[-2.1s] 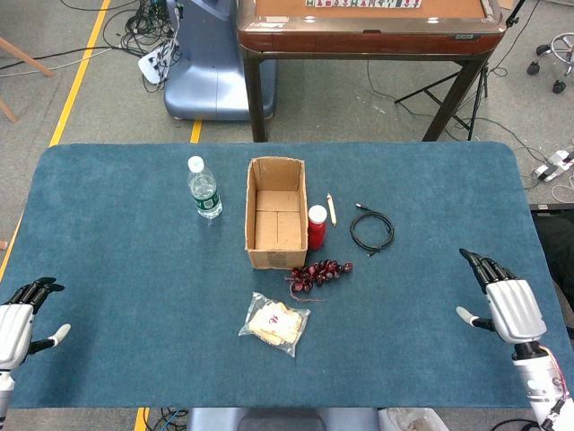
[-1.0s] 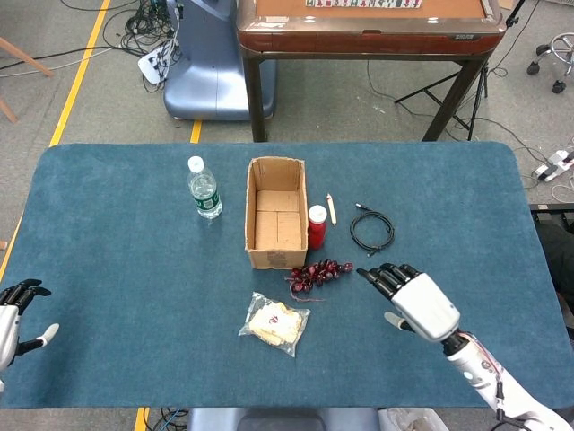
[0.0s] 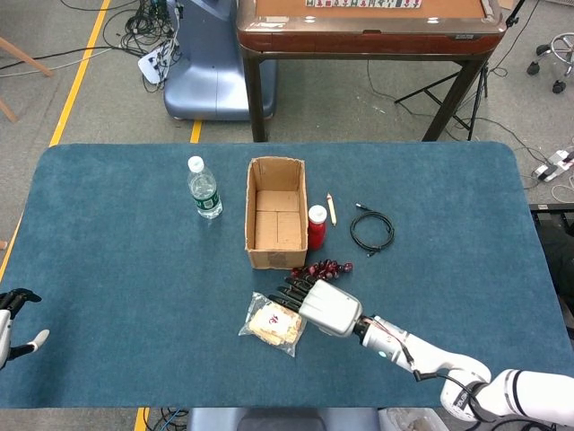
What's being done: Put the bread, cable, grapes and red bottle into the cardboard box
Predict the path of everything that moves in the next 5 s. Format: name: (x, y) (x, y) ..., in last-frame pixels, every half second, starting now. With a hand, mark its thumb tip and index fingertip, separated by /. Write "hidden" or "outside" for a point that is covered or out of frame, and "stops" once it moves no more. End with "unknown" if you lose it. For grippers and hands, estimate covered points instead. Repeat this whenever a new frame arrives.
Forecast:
bread in clear plastic bag: (274, 324) (274, 324) (274, 324) (274, 324) (273, 325) (272, 326) (271, 322) (259, 304) (259, 267) (273, 223) (281, 211)
right robot hand: (314, 325)/(269, 297) (298, 330)/(257, 306) (288, 333)/(251, 314) (279, 333)/(247, 314) (274, 331)/(248, 314) (269, 329)/(252, 316) (268, 323)/(252, 311) (266, 308)/(245, 292) (273, 277)/(250, 252) (285, 237)/(268, 205) (289, 223)/(269, 183)

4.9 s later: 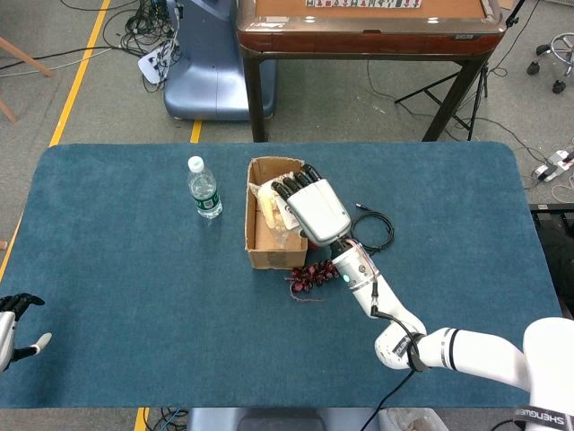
bread in clear plastic bag: (281, 206) (282, 234) stops
coiled black cable: (371, 230) (371, 230) (371, 230) (371, 230) (371, 230) (371, 230) (371, 230) (371, 230) (372, 231) (375, 229) (383, 217)
right robot hand: (290, 221)/(273, 185) (284, 233)/(256, 177) (339, 248)/(310, 195) (381, 248)/(368, 212) (404, 251)/(395, 224) (401, 251)/(393, 232) (390, 249)/(383, 235) (385, 251)/(379, 240) (382, 251)/(377, 243) (385, 249)/(380, 240) (394, 236)/(391, 228)

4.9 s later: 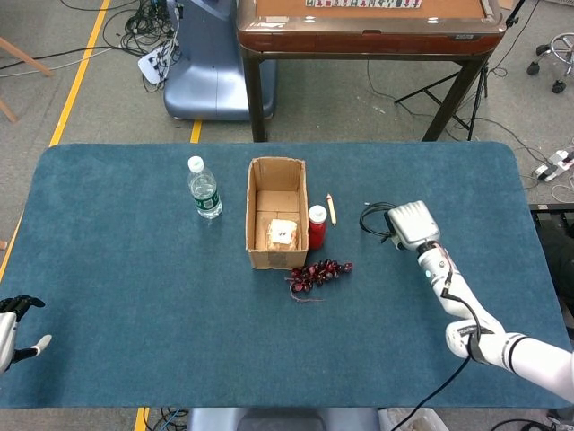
coiled black cable: (381, 220) (383, 198) (361, 182) (311, 194) (300, 224) (281, 231) (274, 232) stops
left robot hand: (50, 336)/(44, 305) (51, 336)/(45, 305) (51, 335)/(45, 304) (50, 334)/(42, 304) (49, 334)/(42, 304) (50, 335)/(43, 304) (52, 336)/(46, 305) (53, 337)/(47, 306) (53, 338)/(46, 308) (49, 340)/(41, 320) (46, 341)/(38, 324)
right robot hand: (393, 239)/(390, 231) (396, 221)/(392, 213) (377, 208)/(373, 199) (326, 218)/(321, 207) (309, 224)/(295, 198) (319, 235)/(300, 197) (349, 255)/(332, 221) (353, 273)/(339, 244) (338, 281)/(324, 254) (333, 283)/(320, 261) (331, 287)/(320, 267)

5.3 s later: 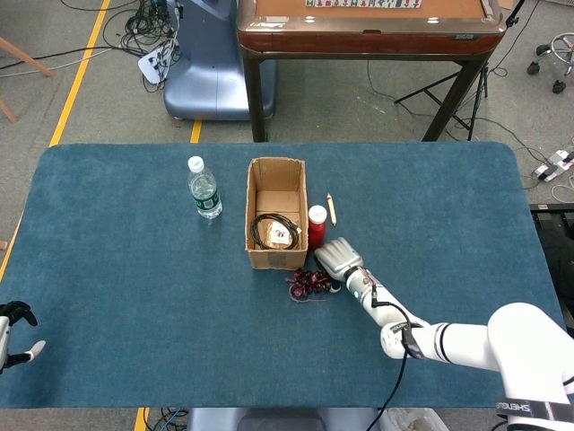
bunch of dark red grapes: (315, 282) (322, 277) (331, 277) (323, 242) (307, 224) (286, 220) (278, 214) (286, 211) stops
right robot hand: (330, 289)/(320, 269) (336, 286)/(326, 266) (345, 277)/(335, 258) (337, 243)/(326, 223) (322, 226)/(313, 204) (299, 220)/(284, 182) (299, 215)/(282, 161) (329, 221)/(327, 177) (335, 233)/(337, 188) (319, 239)/(322, 195) (312, 241)/(315, 198)

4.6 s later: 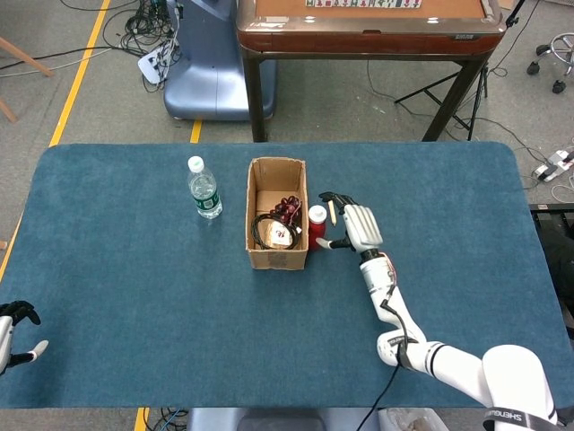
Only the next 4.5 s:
red bottle with white cap: (317, 228) (317, 228) (317, 228) (320, 226) (329, 217) (325, 204) (306, 203) (275, 219) (266, 225) (264, 225)
right robot hand: (317, 239)/(319, 196) (311, 242)/(314, 198) (311, 242)/(315, 204) (316, 240)/(323, 205) (325, 233)/(331, 198) (320, 224)/(326, 186) (302, 222)/(305, 182) (281, 229)/(281, 175) (341, 235)/(343, 178) (428, 262)/(434, 213)

